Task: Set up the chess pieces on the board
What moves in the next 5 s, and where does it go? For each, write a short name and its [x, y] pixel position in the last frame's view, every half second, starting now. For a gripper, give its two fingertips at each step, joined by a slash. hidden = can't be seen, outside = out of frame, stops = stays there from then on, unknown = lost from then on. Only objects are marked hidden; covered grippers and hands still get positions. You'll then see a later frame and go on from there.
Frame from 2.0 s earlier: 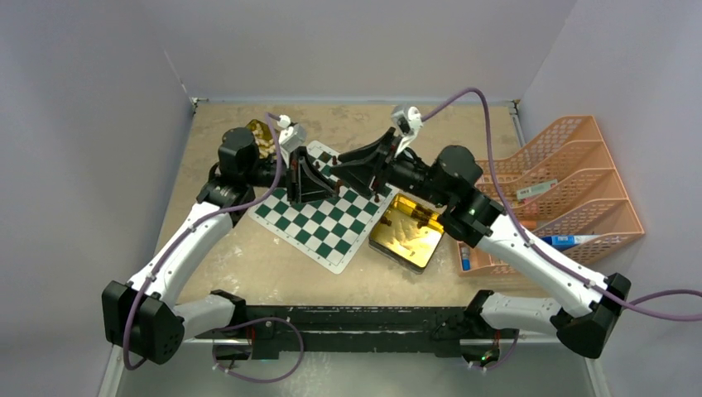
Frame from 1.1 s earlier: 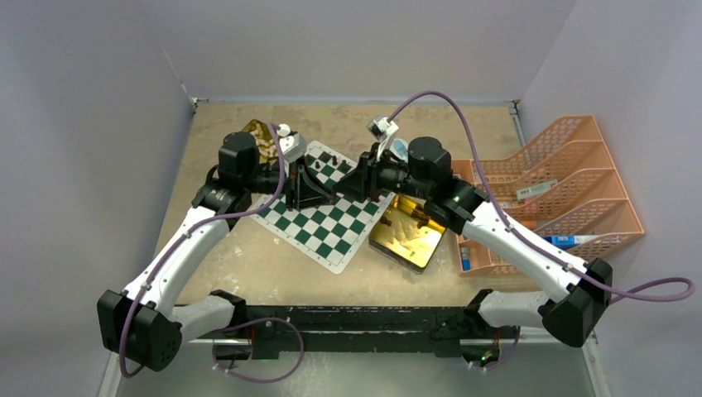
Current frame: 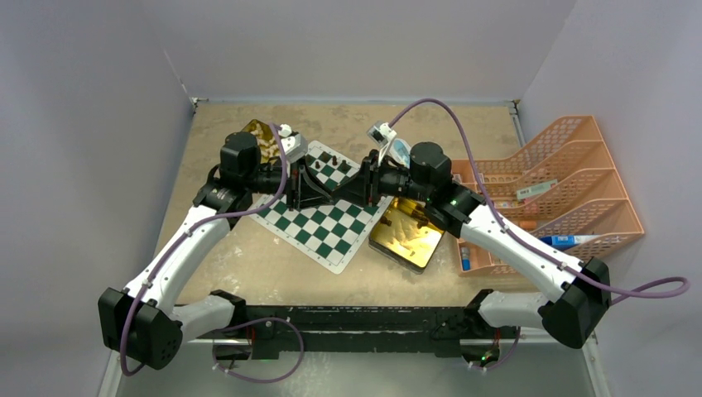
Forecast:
robot's left gripper: [335, 195]/[335, 199] [335, 194]/[335, 198] [314, 189]/[328, 214] [275, 181]/[304, 203] [258, 179]/[291, 197] stops
robot's right gripper: [333, 192]/[336, 188] [335, 189]/[336, 188] [334, 151]/[336, 150] [316, 139]/[318, 138] [312, 148]/[314, 147] [310, 146]/[312, 145] [313, 147]/[315, 146] [314, 147]/[316, 146] [315, 149]/[317, 147] [313, 148]/[317, 146] [311, 144]/[317, 141]

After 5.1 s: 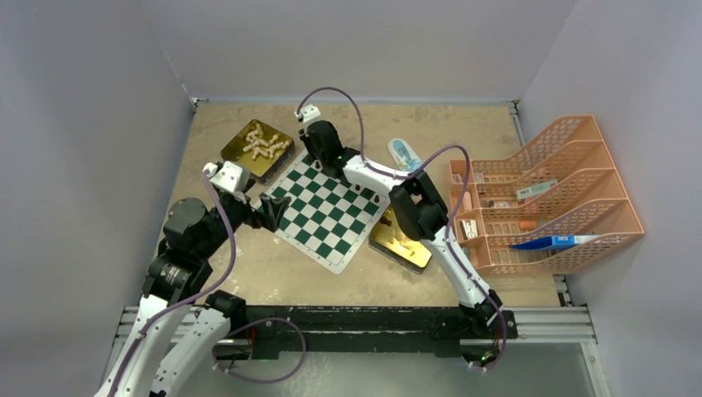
gold tin for dark pieces: [407, 232] [407, 232] [407, 232] [407, 232] [407, 232] [407, 232] [407, 232] [407, 232] [410, 235] [409, 234] [390, 222]
robot's left gripper: [256, 179]/[289, 196] [274, 189]/[303, 203] [278, 195]/[304, 211] [278, 195]/[304, 212] [280, 197]/[305, 215] [282, 199]/[306, 218] [282, 199]/[306, 218] [282, 199]/[306, 218] [281, 198]/[303, 215] [304, 198]/[317, 227] [321, 193]/[327, 223]
robot's right gripper: [311, 143]/[318, 140] [344, 128]/[352, 127] [392, 196]/[398, 197] [388, 217]/[392, 217] [388, 203]/[392, 199] [389, 220]/[392, 214] [386, 220]/[390, 213] [387, 224]/[390, 218] [390, 222]/[391, 221] [396, 214]/[397, 213] [393, 206]/[394, 205]

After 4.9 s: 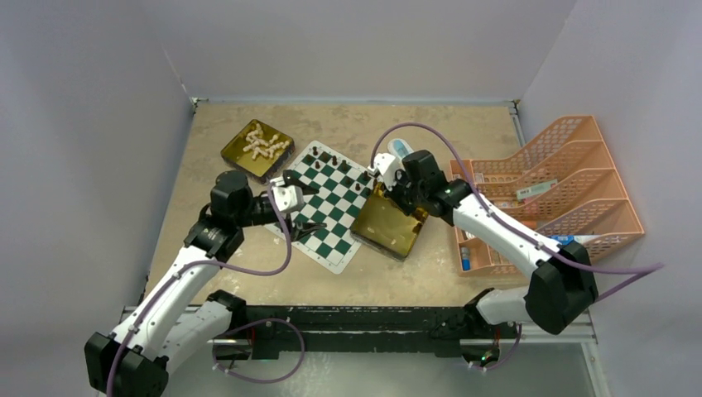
dark chess piece: hidden hidden [361, 194] [340, 213] [331, 221] [334, 215] [338, 206] [342, 198] [339, 200] [339, 196] [341, 170]
robot's left gripper: [320, 192]/[327, 223] [326, 187]/[334, 210] [328, 184]/[329, 217] [335, 203]/[330, 229] [340, 215]/[335, 230] [340, 220]/[338, 226] [340, 205]/[341, 211] [340, 194]/[342, 200] [339, 195]/[341, 201] [340, 196]/[341, 202] [329, 194]/[336, 219]
robot's right gripper: [393, 202]/[393, 201] [395, 212]/[396, 211] [369, 194]/[370, 193] [339, 220]/[340, 219] [335, 222]/[335, 221] [337, 224]/[337, 223] [348, 208]/[351, 200] [346, 198]/[348, 194] [344, 195]/[346, 192] [343, 196]/[344, 195] [351, 179]/[351, 179]

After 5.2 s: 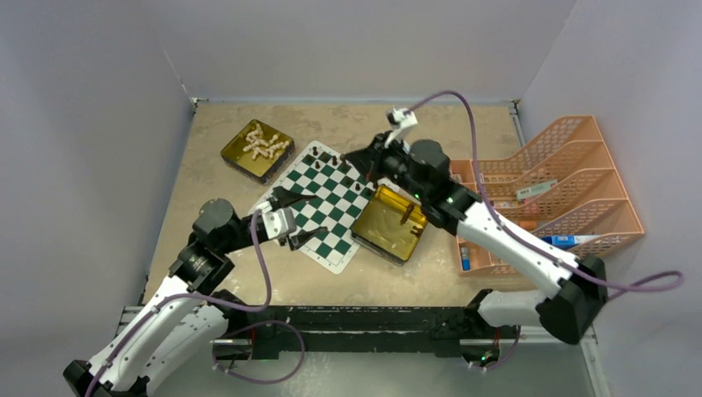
dark chess piece: [342, 158] hidden hidden hidden hidden hidden [326, 162] hidden hidden hidden hidden
robot's left gripper: [318, 197]/[327, 226] [297, 197]/[314, 237] [279, 196]/[301, 235] [281, 196]/[302, 234] [281, 196]/[302, 234] [281, 196]/[303, 234] [280, 191]/[308, 218] [299, 170]/[326, 175] [321, 158]/[331, 160] [327, 161]/[333, 162] [329, 159]/[333, 160]
robot's right gripper: [348, 154]/[349, 153] [332, 154]/[333, 154] [330, 163]/[330, 163] [328, 164]/[328, 163] [327, 167]/[329, 165] [321, 164]/[327, 159] [329, 146]/[337, 144] [358, 170]/[367, 169] [386, 177]/[395, 177] stops

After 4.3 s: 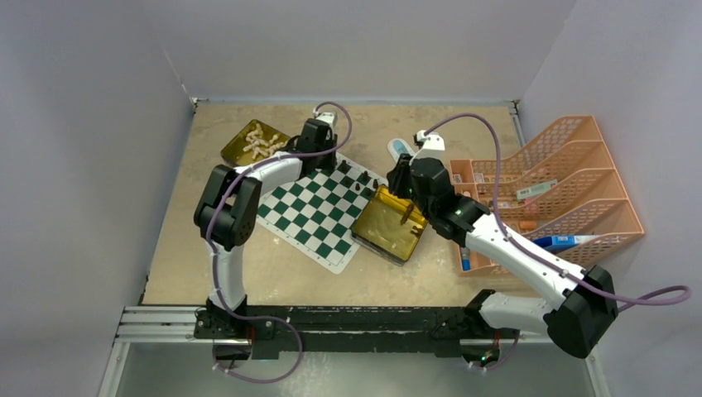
robot's left gripper: [327, 159]/[334, 160] [329, 159]/[333, 160] [328, 160]/[332, 161] [327, 164]/[331, 164] [326, 162]/[330, 163] [326, 160]/[332, 162] [326, 159]/[335, 161] [355, 178]/[364, 182] [360, 201]/[370, 207] [364, 209]/[372, 216] [364, 211]/[367, 214]
robot's right gripper: [389, 174]/[397, 174] [389, 174]/[398, 174] [389, 175]/[397, 176] [388, 175]/[397, 176] [388, 175]/[397, 176] [388, 175]/[397, 176] [391, 182]/[399, 184] [417, 198]/[426, 202] [423, 211]/[432, 216] [425, 206]/[433, 211] [426, 204]/[434, 209]

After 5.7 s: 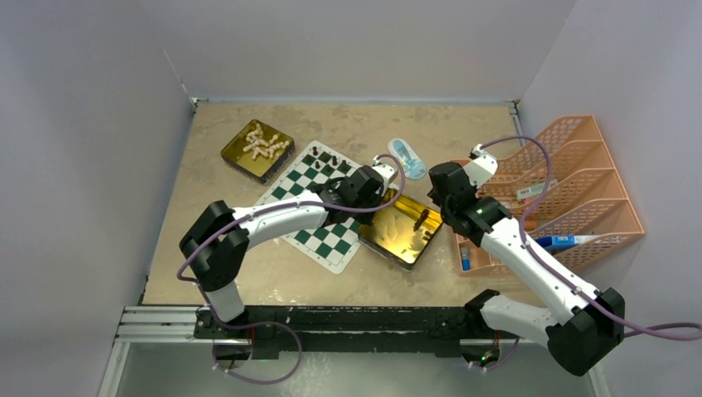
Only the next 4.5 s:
robot's left gripper: [373, 214]/[374, 214] [374, 219]/[376, 220] [377, 220]/[385, 224] [346, 183]/[357, 184] [330, 199]/[347, 199] [314, 196]/[331, 202] [311, 198]/[328, 204] [313, 199]/[327, 206] [331, 203]/[337, 219] [344, 207]/[343, 226]
robot's right gripper: [439, 186]/[448, 192] [442, 186]/[451, 192] [434, 189]/[443, 194] [414, 200]/[422, 203] [405, 213]/[412, 215] [411, 222]/[420, 226] [414, 228]/[425, 233] [420, 229]/[423, 230] [417, 216]/[420, 218] [396, 219]/[399, 219]

